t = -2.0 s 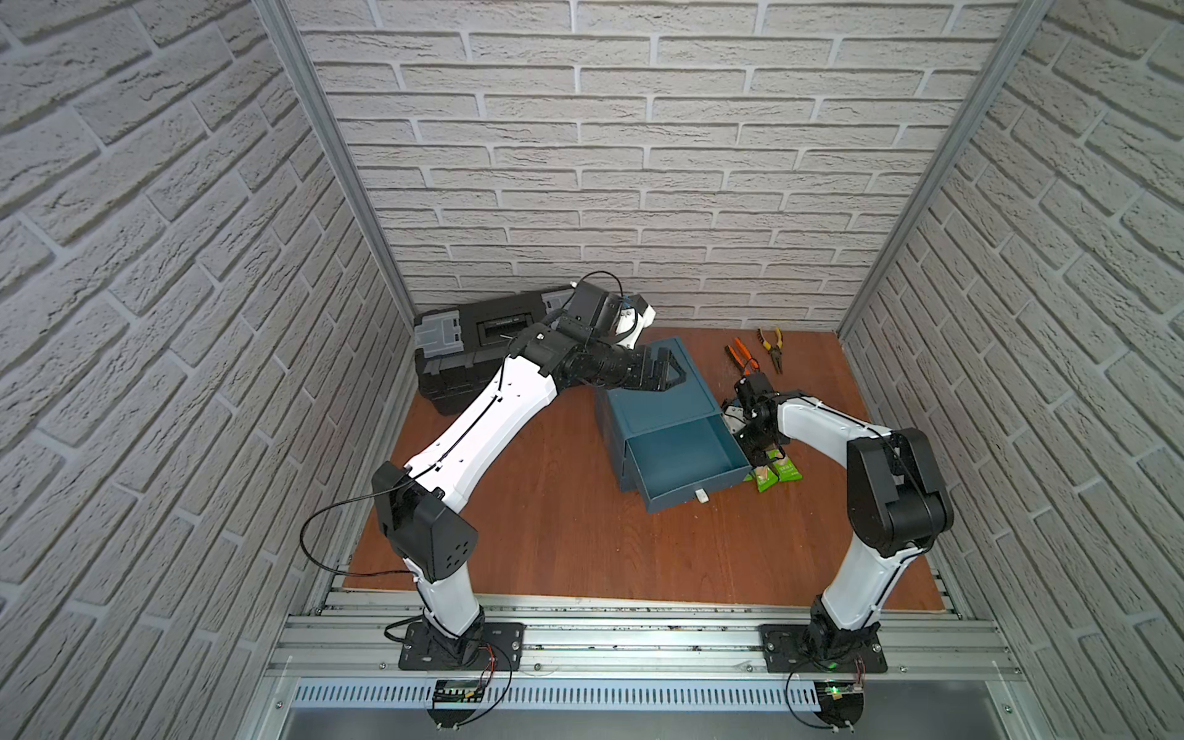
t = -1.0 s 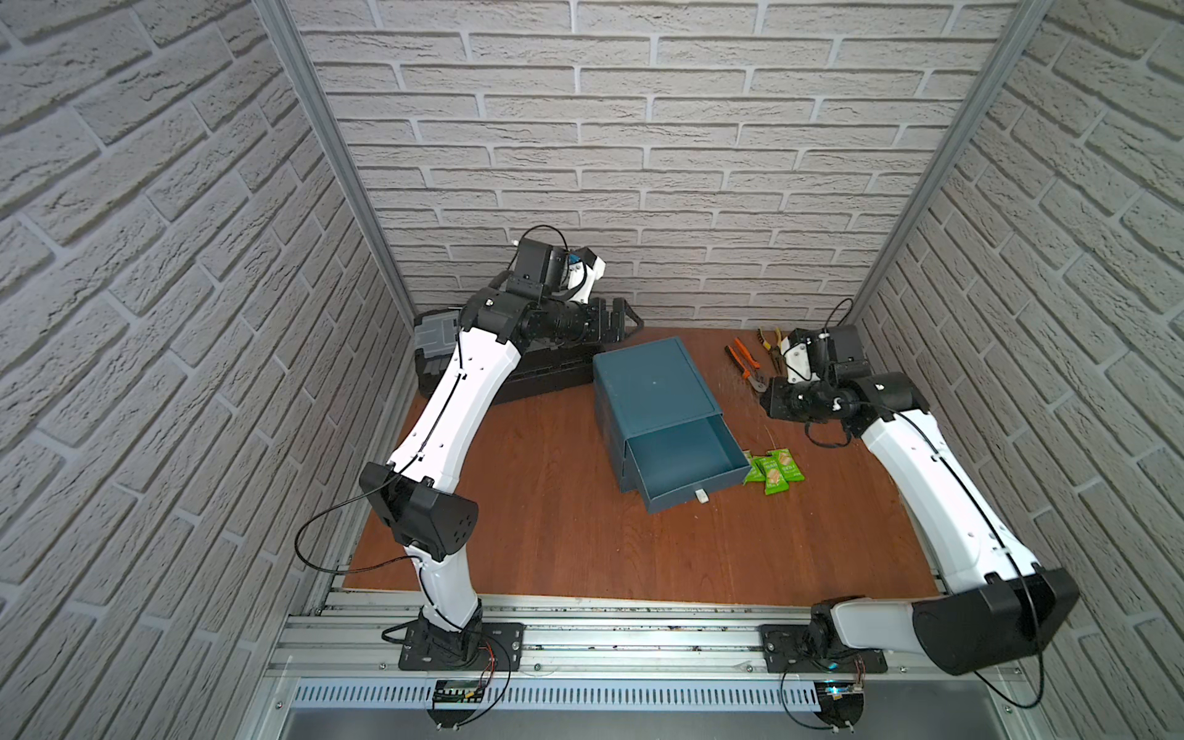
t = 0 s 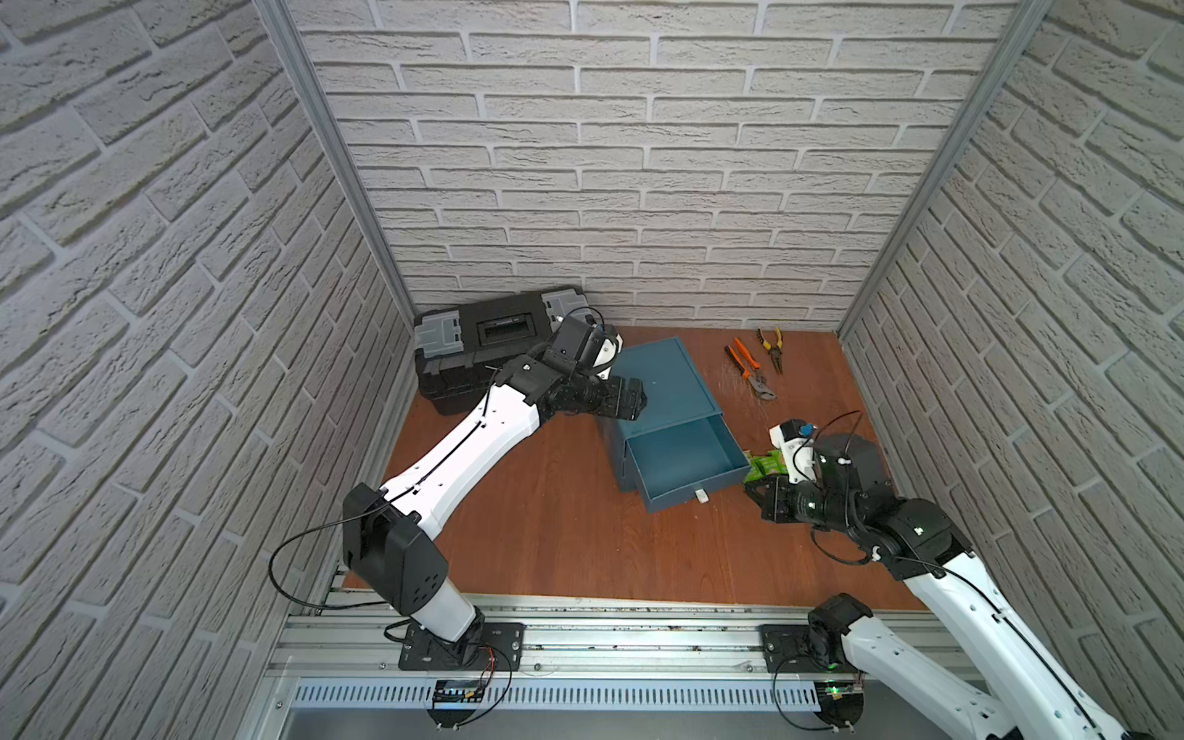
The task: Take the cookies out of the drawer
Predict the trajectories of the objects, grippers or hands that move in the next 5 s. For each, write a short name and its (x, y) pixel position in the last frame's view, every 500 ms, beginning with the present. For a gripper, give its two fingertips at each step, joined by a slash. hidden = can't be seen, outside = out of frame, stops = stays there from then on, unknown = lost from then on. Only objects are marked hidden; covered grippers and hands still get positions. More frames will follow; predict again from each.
teal drawer with white tab: (684, 457) (678, 440) (671, 424) (664, 407) (663, 404) stops
robot's right gripper: (745, 488)/(747, 488) (715, 477)/(716, 477) (696, 464)/(697, 464) (684, 445)/(685, 445) (674, 445)/(693, 446) (689, 483)/(718, 484) (669, 476)/(696, 476) (655, 469)/(679, 469) (663, 469)/(670, 468) (669, 471)/(687, 471) (676, 457)/(693, 461)

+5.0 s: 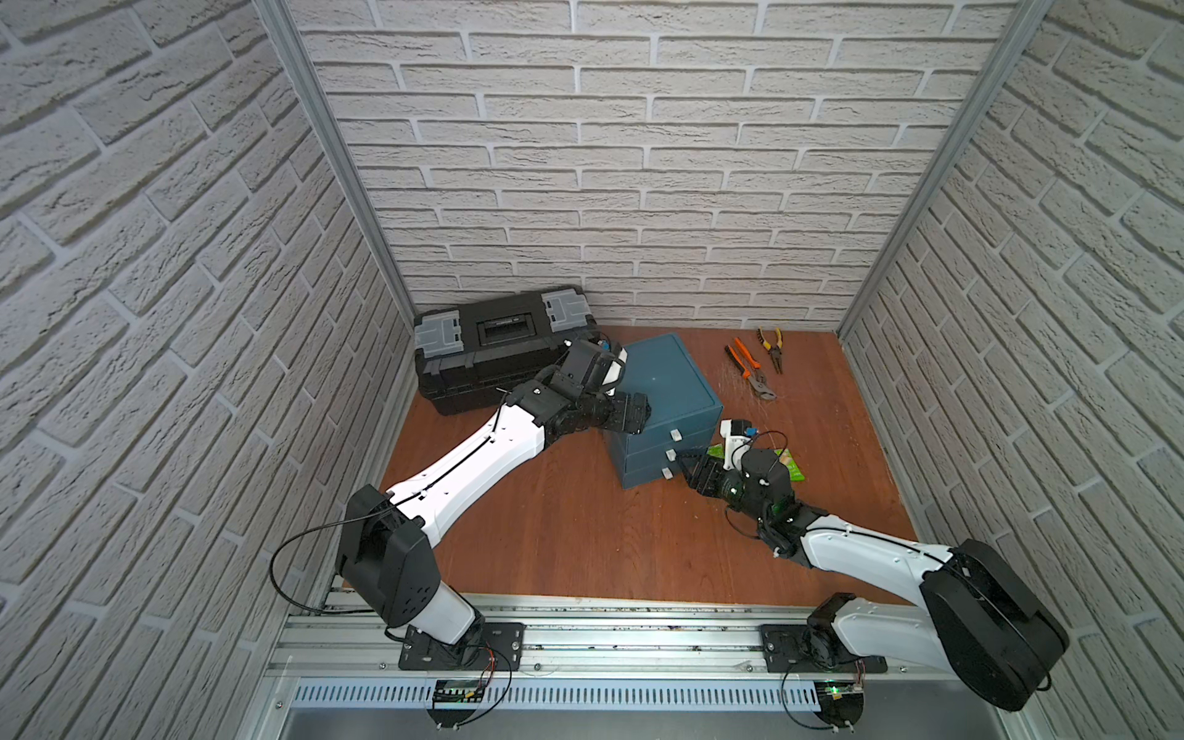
teal drawer with white tab: (659, 418) (659, 418) (659, 417) (658, 416) (658, 419) (661, 428) (666, 438) (671, 449) stops
yellow cookie packet: hidden hidden hidden hidden hidden (671, 438) (677, 448) (683, 457) (688, 464) hidden hidden
yellow cookie packet: hidden hidden hidden hidden hidden (656, 446) (662, 457) (667, 467) (672, 475) stops
yellow cookie packet: hidden hidden hidden hidden hidden (640, 455) (646, 466) (652, 476) (657, 485) stops
yellow cookie packet: hidden hidden hidden hidden hidden (689, 433) (696, 442) (702, 451) (707, 459) hidden hidden
robot's right gripper: (676, 457)/(693, 461) (673, 458)/(686, 463) (674, 453)/(687, 457) (663, 458)/(674, 462) (666, 456)/(667, 456) (674, 476)/(675, 476) (697, 500)/(710, 501) (734, 485)/(756, 485) (693, 462)/(716, 453) (673, 465)/(697, 452) (679, 465)/(703, 454)

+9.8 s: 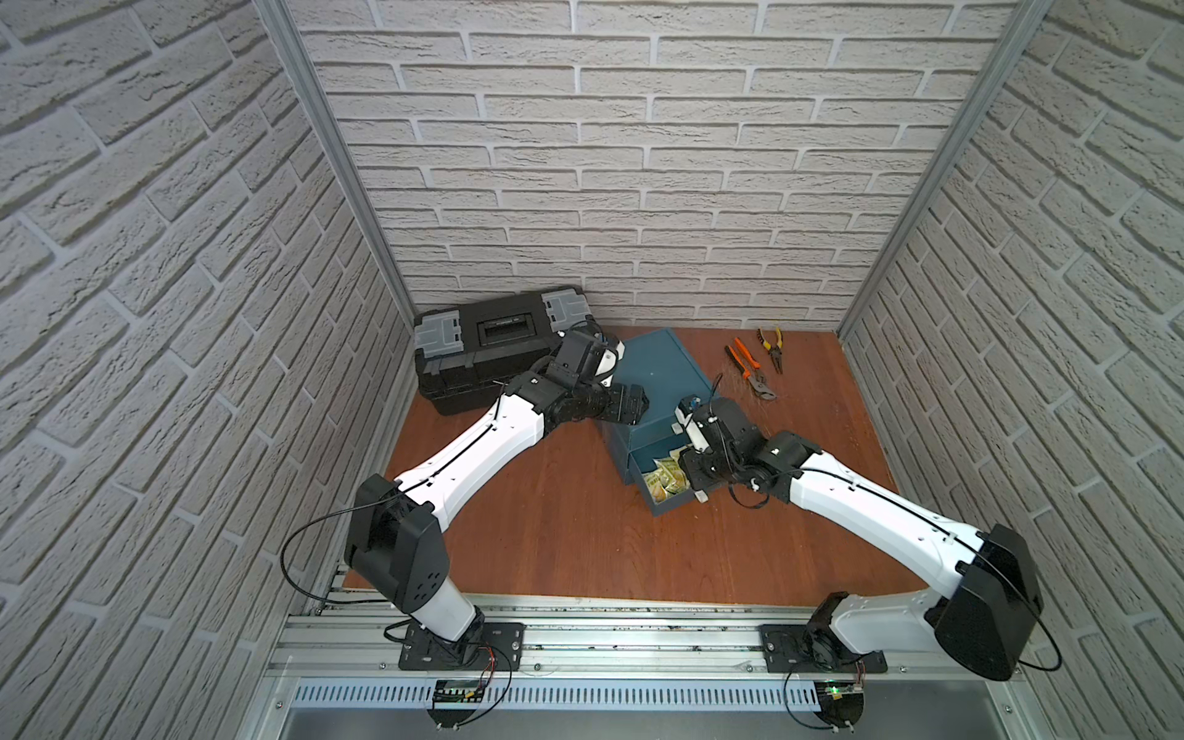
robot's right gripper: (681, 464)/(696, 457) (688, 480)/(704, 472) (702, 473)/(726, 465) (699, 509)/(719, 507) (698, 504)/(714, 507) (697, 499)/(709, 500) (697, 496)/(699, 496) (706, 504)/(709, 504) (734, 489)/(752, 490) (691, 467)/(713, 460) (687, 483)/(712, 472)

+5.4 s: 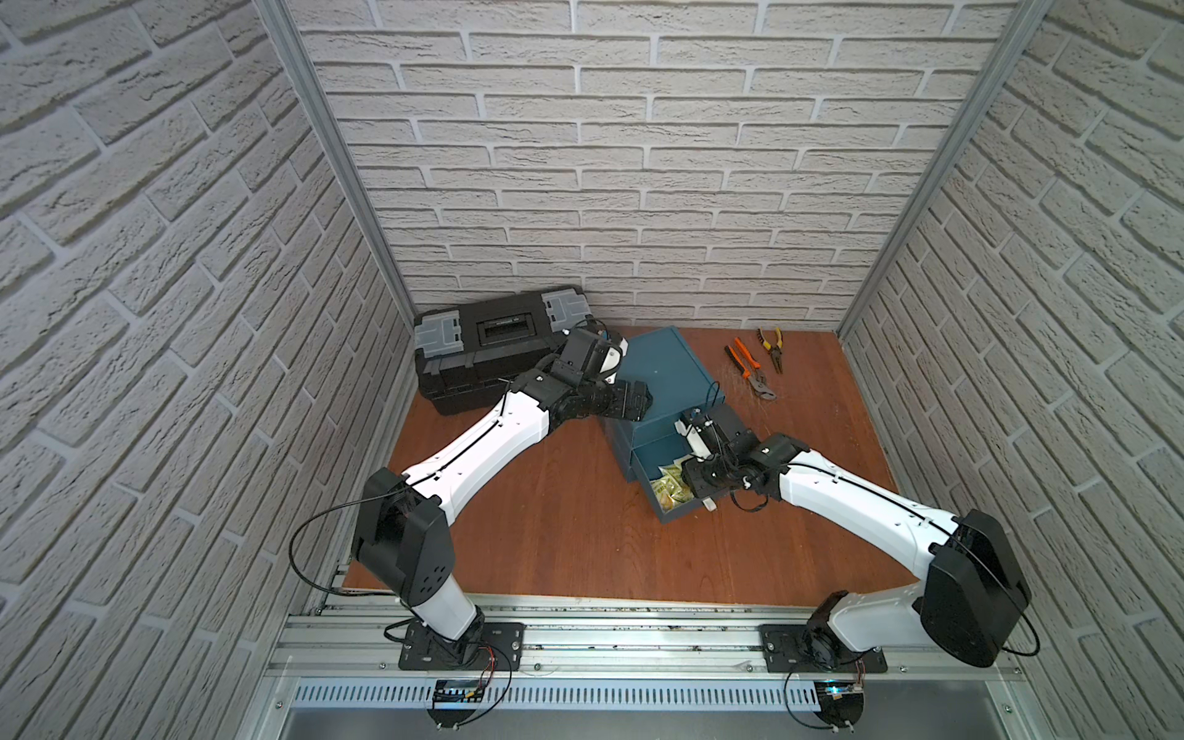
yellow cookie packet: (697, 472) (701, 464) (758, 435) (771, 462) (769, 489) (767, 501) stops
yellow cookie packet: (677, 481) (677, 481) (677, 481) (677, 481) (677, 481) (677, 481) (677, 481) (677, 481) (680, 477) (701, 468) (746, 451)
robot's right gripper: (683, 478)/(701, 470) (700, 469)/(710, 465) (755, 434)/(767, 432) (765, 454)/(774, 454) (763, 483)/(777, 485) (759, 472)/(780, 474) (684, 462)/(703, 456) (666, 486)/(684, 478) (673, 477)/(676, 476) (696, 467)/(698, 467) (750, 450)/(752, 449)

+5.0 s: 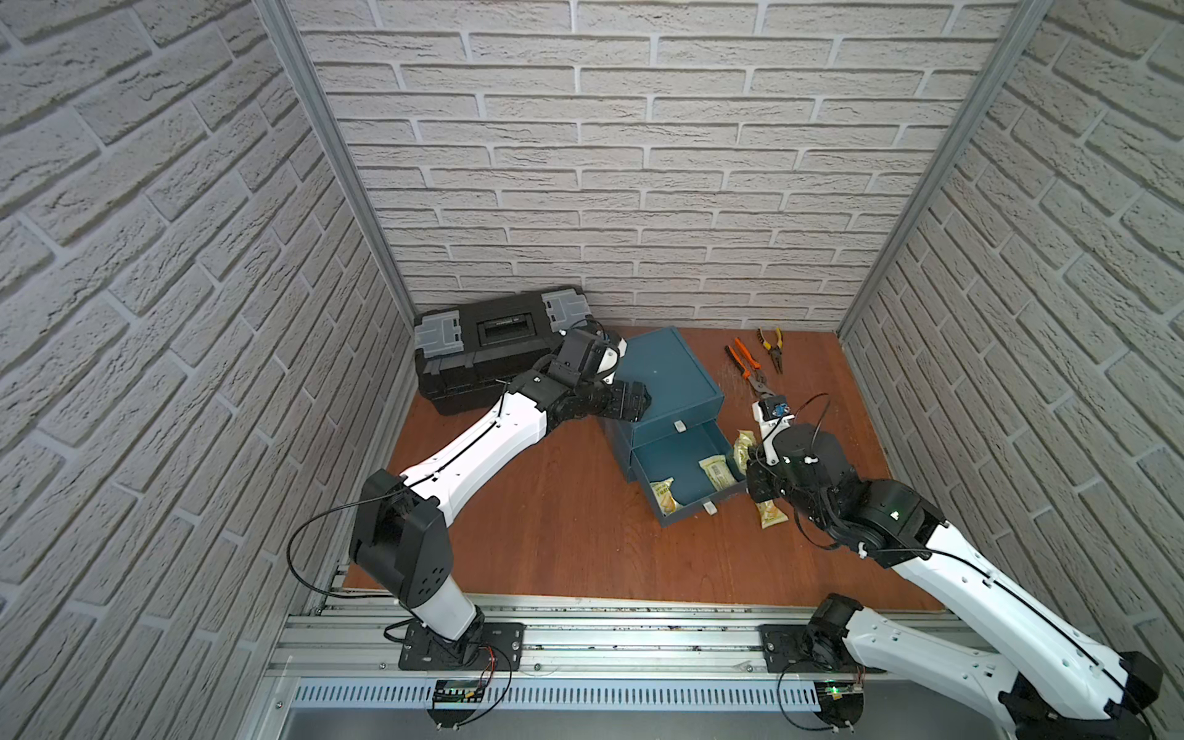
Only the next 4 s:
yellow cookie packet: (746, 451) (775, 472) (787, 492) (787, 502) stops
robot's right gripper: (750, 450)/(752, 449) (790, 462)/(792, 462) (804, 480)/(806, 480) (793, 481)/(807, 483) (766, 446)/(787, 449) (683, 474)/(701, 471) (663, 482)/(681, 478) (662, 483)/(671, 481) (671, 477)/(672, 477)

